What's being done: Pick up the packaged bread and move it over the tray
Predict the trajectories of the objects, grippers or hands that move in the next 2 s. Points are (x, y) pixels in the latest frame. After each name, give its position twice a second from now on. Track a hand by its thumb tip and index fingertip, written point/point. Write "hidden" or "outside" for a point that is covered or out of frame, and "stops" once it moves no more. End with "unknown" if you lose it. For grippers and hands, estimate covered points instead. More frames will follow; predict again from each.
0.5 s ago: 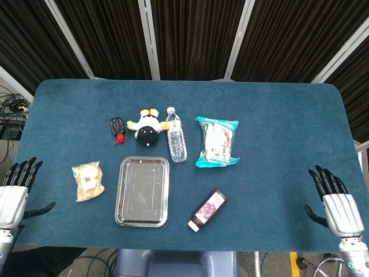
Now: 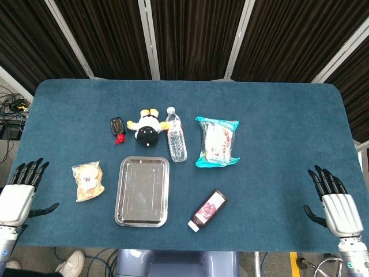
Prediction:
packaged bread in clear bag: (88, 181) (88, 181) (91, 181) (100, 182) (117, 182)
left robot hand: (58, 204)/(48, 162) (76, 201)/(76, 162) (88, 194)/(84, 168) (96, 195)/(92, 168) (112, 196)/(110, 168)

